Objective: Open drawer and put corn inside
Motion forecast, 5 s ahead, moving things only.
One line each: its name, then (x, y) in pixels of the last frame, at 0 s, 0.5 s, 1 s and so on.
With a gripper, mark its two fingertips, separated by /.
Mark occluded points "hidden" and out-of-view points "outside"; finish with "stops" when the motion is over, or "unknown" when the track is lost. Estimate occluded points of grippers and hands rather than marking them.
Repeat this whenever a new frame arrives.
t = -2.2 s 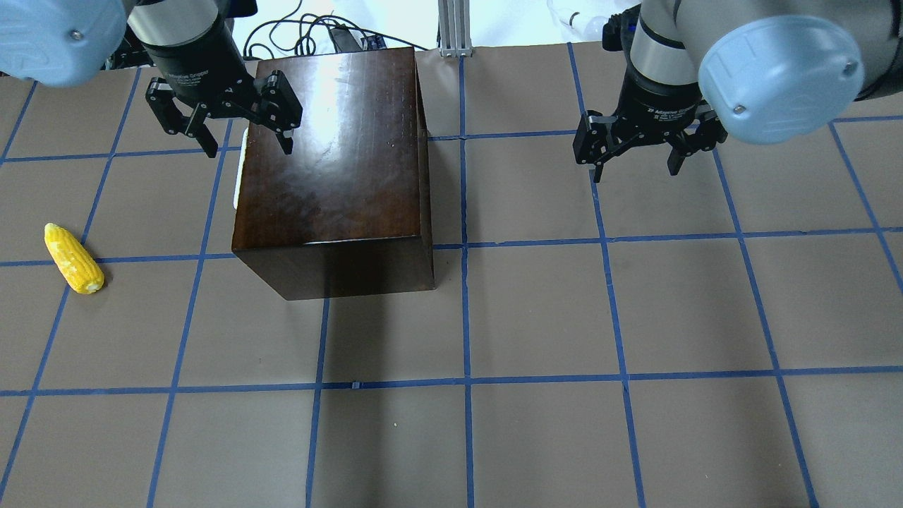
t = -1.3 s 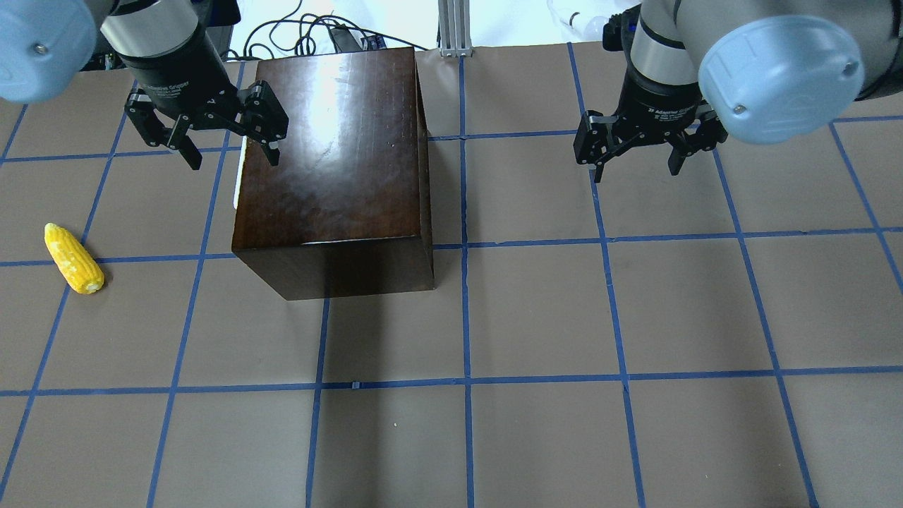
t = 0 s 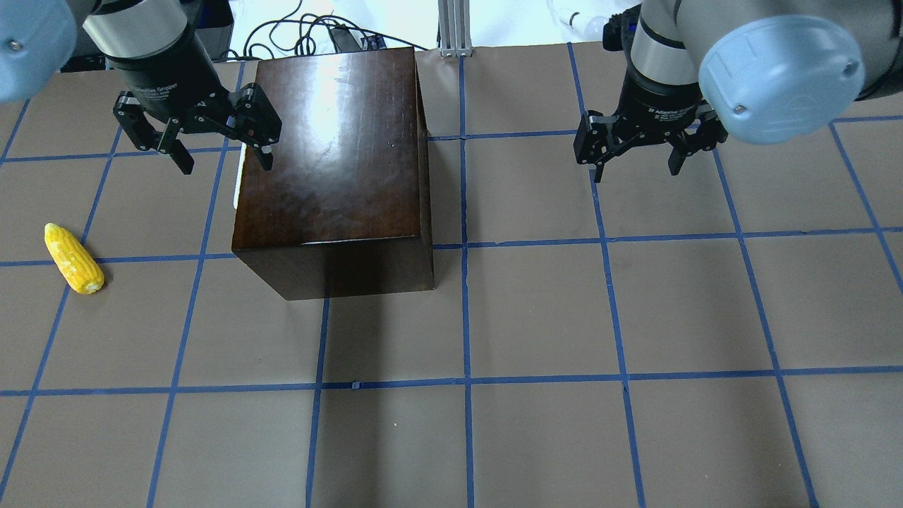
robot's left gripper: (186, 167)/(259, 162) (92, 156)/(165, 145) (85, 143)/(146, 133) (140, 150)/(189, 135) (179, 161)/(220, 146) (199, 170)/(238, 157) (209, 177)/(246, 165) (216, 183)/(251, 171) (215, 185)/(250, 173) (208, 182)/(243, 172) (198, 182)/(232, 173)

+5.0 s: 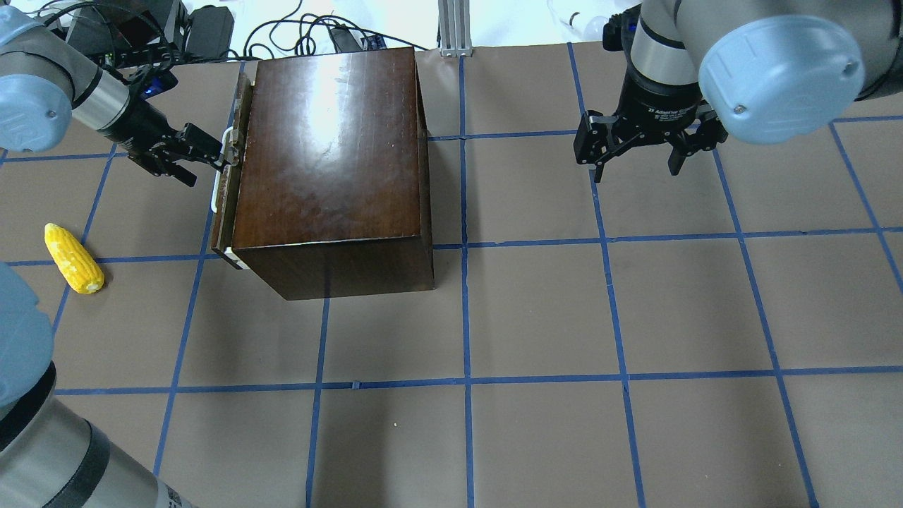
wooden drawer with white handle: (305, 174) (286, 175) (271, 175) (262, 176) (257, 176) stops
robot's left gripper: (198, 182)/(232, 173) (180, 187)/(215, 180) (164, 183)/(199, 176) (153, 184)/(188, 179) (143, 183)/(179, 177) (101, 178)/(142, 172) (33, 210)/(83, 193) (20, 247)/(73, 222) (32, 269)/(81, 243) (46, 275)/(92, 250) (60, 264)/(81, 253)

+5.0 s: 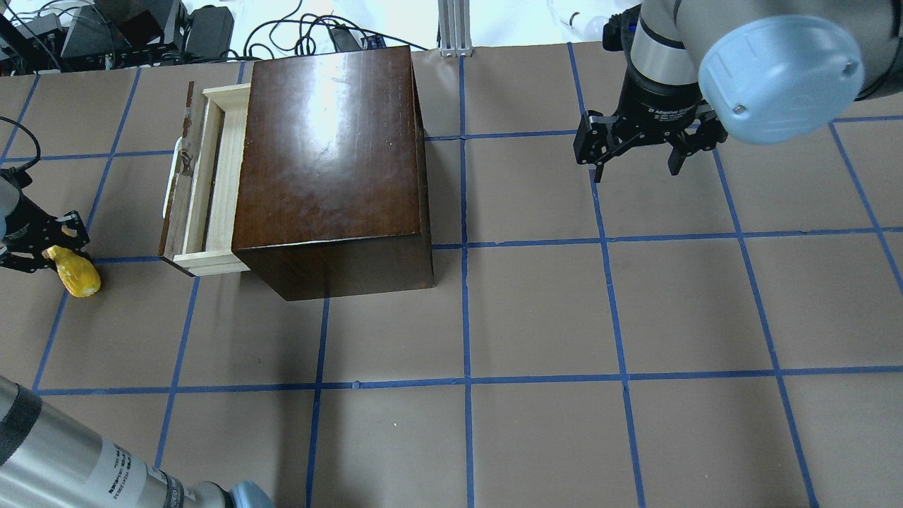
yellow corn cob: (72, 264) (52, 201) (69, 155) (159, 119) (196, 140) (206, 152) (215, 164) (221, 170) (226, 176) stops
robot's left gripper: (60, 265)/(81, 253) (43, 211)/(66, 201) (77, 136)/(95, 131) (164, 118)/(181, 115) (196, 146)/(211, 144) (218, 162)/(231, 160) (213, 168)/(239, 164) (196, 165)/(243, 158) (184, 141)/(235, 134) (192, 115)/(250, 108) (216, 121)/(280, 118)

